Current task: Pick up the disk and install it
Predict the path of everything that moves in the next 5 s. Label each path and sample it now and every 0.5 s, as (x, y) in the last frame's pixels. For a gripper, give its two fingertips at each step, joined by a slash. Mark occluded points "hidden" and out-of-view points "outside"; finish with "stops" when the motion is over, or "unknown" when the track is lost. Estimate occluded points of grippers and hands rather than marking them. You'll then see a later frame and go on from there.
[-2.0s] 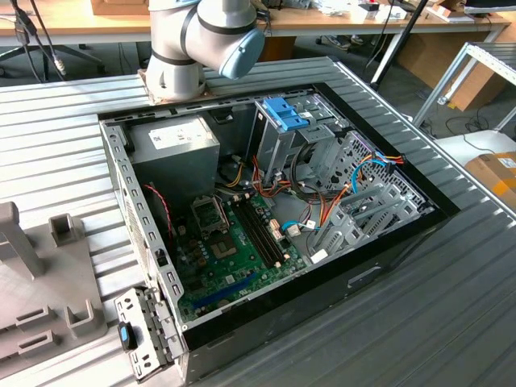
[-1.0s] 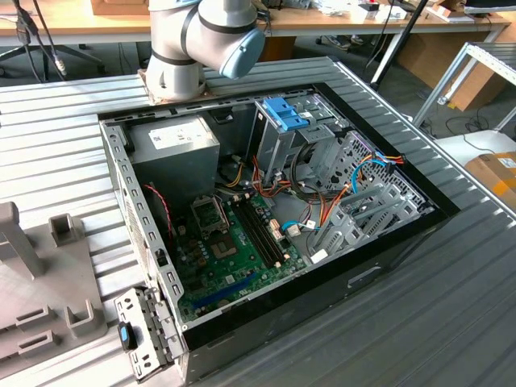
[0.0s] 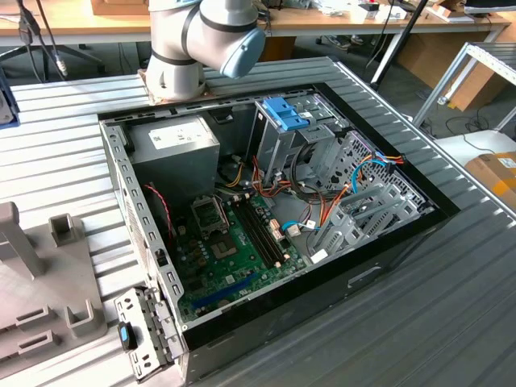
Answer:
hard disk in blue caddy: (0, 69) (5, 58) (14, 51) (29, 49) (45, 46) (60, 43) (87, 41) (121, 38) (139, 37) (142, 37) (154, 37)
gripper: outside outside outside outside outside outside/(24, 6) outside/(68, 5) outside/(105, 5) outside/(120, 4) outside/(121, 5) outside/(139, 4)

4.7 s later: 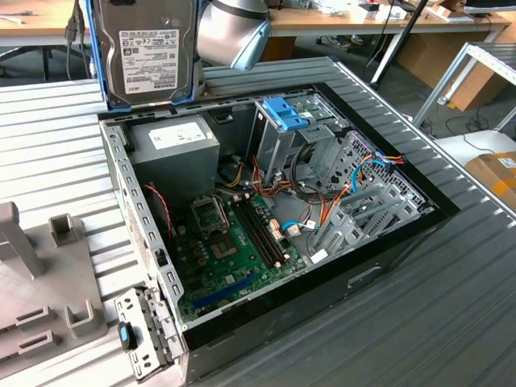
hard disk in blue caddy: (146, 36) (159, 37) (170, 41) (180, 45) (189, 53) (198, 61) (207, 69) (218, 78) (230, 89) (242, 100) (249, 106)
gripper: outside/(126, 4) outside/(143, 5) outside/(156, 9) (159, 3)/(168, 17) (167, 10)/(178, 24) (178, 18)/(189, 33) (185, 24)/(197, 40) (197, 33)/(209, 50) (214, 48)/(228, 65) (224, 56)/(238, 74) (232, 64)/(247, 83)

